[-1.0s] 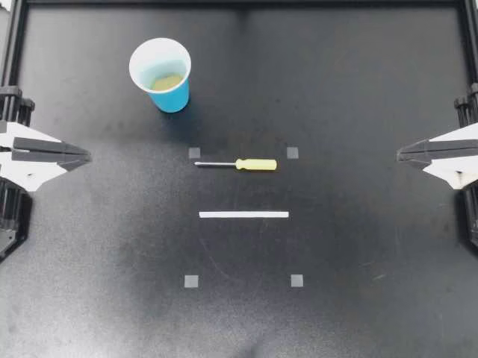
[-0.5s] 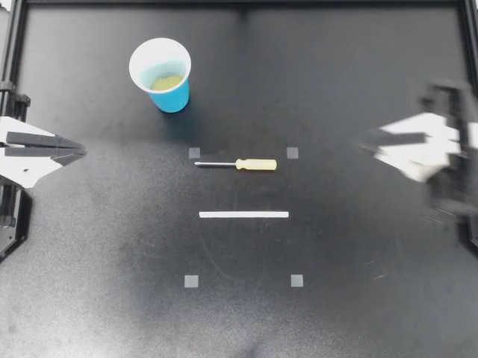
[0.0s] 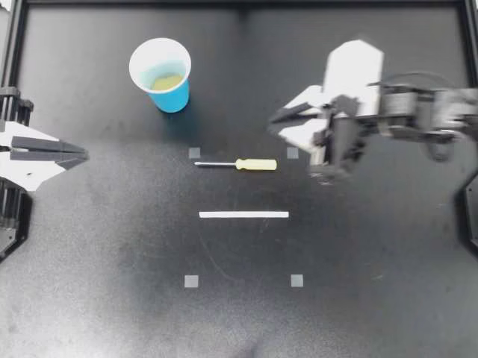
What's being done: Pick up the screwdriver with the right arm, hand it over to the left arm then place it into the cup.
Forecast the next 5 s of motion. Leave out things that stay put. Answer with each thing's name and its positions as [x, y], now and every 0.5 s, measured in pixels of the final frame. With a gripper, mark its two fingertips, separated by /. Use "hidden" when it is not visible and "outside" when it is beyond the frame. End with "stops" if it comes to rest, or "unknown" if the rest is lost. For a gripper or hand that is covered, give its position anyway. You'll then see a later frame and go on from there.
yellow-handled screwdriver: [239, 164] [239, 164] [239, 164] [239, 164] [239, 166] [230, 166] [225, 170] [219, 173] [207, 168] stops
robot's left gripper: [76, 154]/[76, 159] [78, 157]/[78, 163] [80, 159]/[79, 165] [80, 159]/[79, 165] [80, 160]/[80, 165] [107, 148]/[105, 186] [133, 137]/[133, 183] [176, 141]/[174, 190] [197, 146]/[193, 193] [200, 167]/[199, 170] [200, 168]/[200, 170]
robot's right gripper: [272, 136]/[276, 112] [248, 167]/[256, 127] [246, 178]/[250, 140] [243, 179]/[246, 147] [244, 168]/[244, 163] [240, 158]/[241, 152] [245, 186]/[245, 179] [230, 179]/[230, 172] [219, 178]/[220, 170] [219, 179]/[219, 172] [219, 183]/[220, 167]

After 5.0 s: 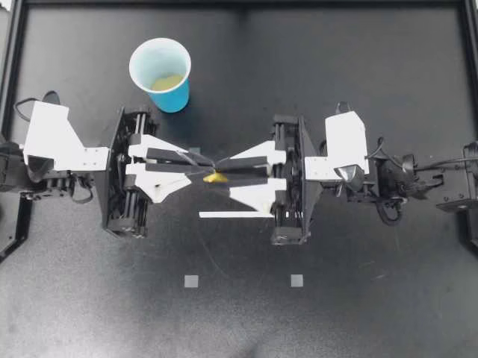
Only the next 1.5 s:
yellow-handled screwdriver: [207, 169] [186, 131] [166, 94] [146, 57]
robot's left gripper: [200, 168]/[200, 170] [187, 163]/[187, 164] [143, 74]/[144, 75] [139, 47]/[140, 48]
robot's right gripper: [219, 183]/[220, 167] [226, 197]/[229, 143] [274, 181]/[275, 125] [276, 180]/[278, 125]

